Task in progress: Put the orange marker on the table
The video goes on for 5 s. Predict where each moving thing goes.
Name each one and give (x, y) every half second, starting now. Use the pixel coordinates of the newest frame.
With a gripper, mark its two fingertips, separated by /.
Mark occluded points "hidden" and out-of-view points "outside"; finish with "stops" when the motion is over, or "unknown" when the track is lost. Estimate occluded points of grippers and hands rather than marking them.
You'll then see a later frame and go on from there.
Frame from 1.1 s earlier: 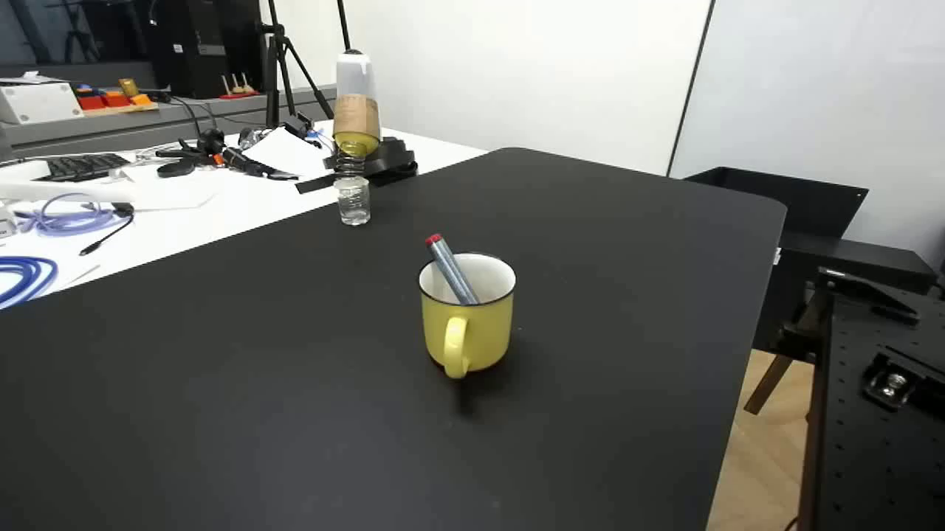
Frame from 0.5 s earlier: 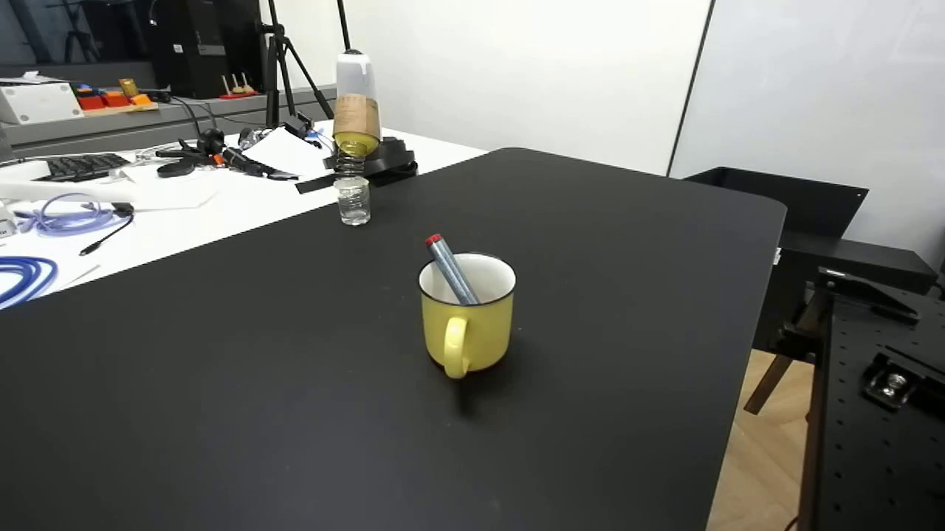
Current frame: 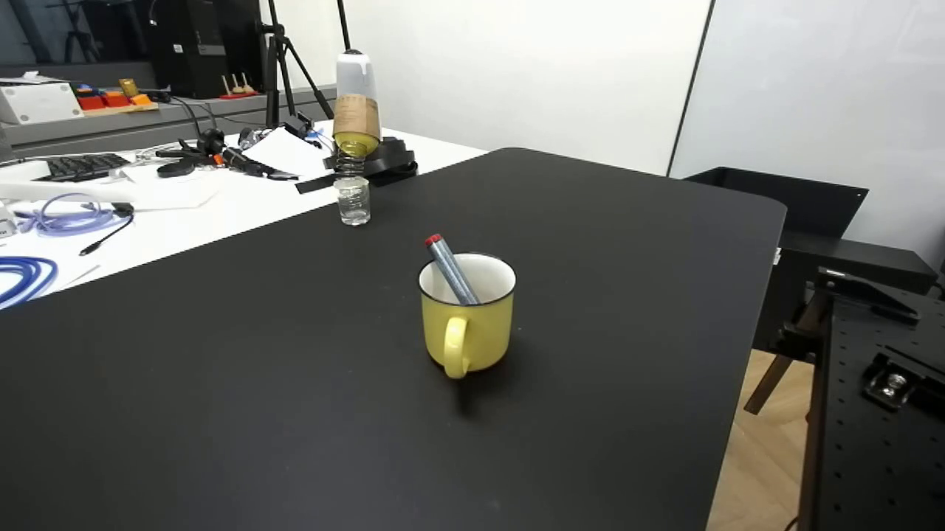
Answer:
gray marker with orange-red cap: (464, 292) (464, 292) (464, 292) (464, 292) (464, 292) (464, 292) (464, 292) (463, 292) (465, 284) (470, 250) (477, 202)
gripper: outside outside (583, 87)/(544, 95) (533, 176)/(482, 193) (519, 204)/(465, 227) (511, 205)/(455, 230) (476, 219)/(420, 248) (439, 236)/(409, 252) (432, 237)/(418, 243) (438, 206)/(424, 211) (451, 143)/(436, 145)

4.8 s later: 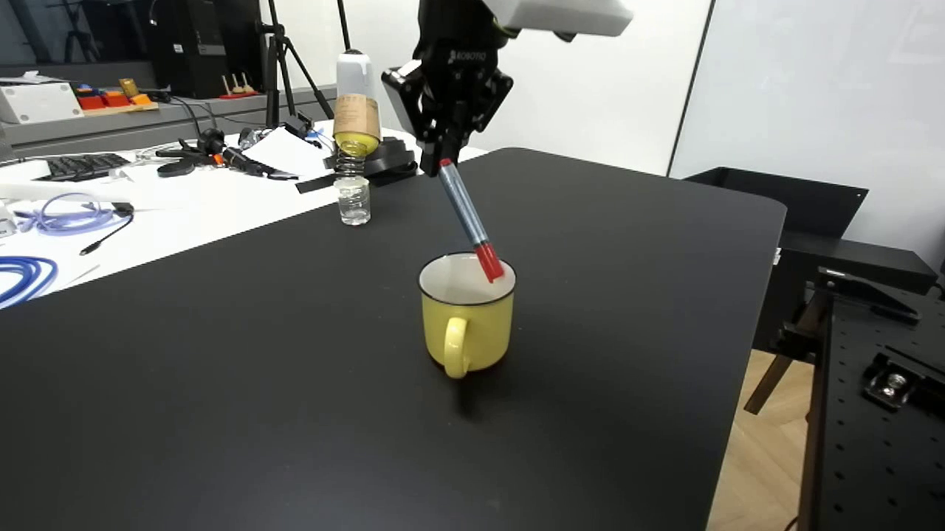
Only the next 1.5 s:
gray marker with orange-red cap: (471, 220) (488, 181) (513, 219) (526, 264)
gripper: (444, 169)/(429, 172) (470, 132)/(456, 133) (496, 177)/(482, 179) (508, 223)/(493, 227)

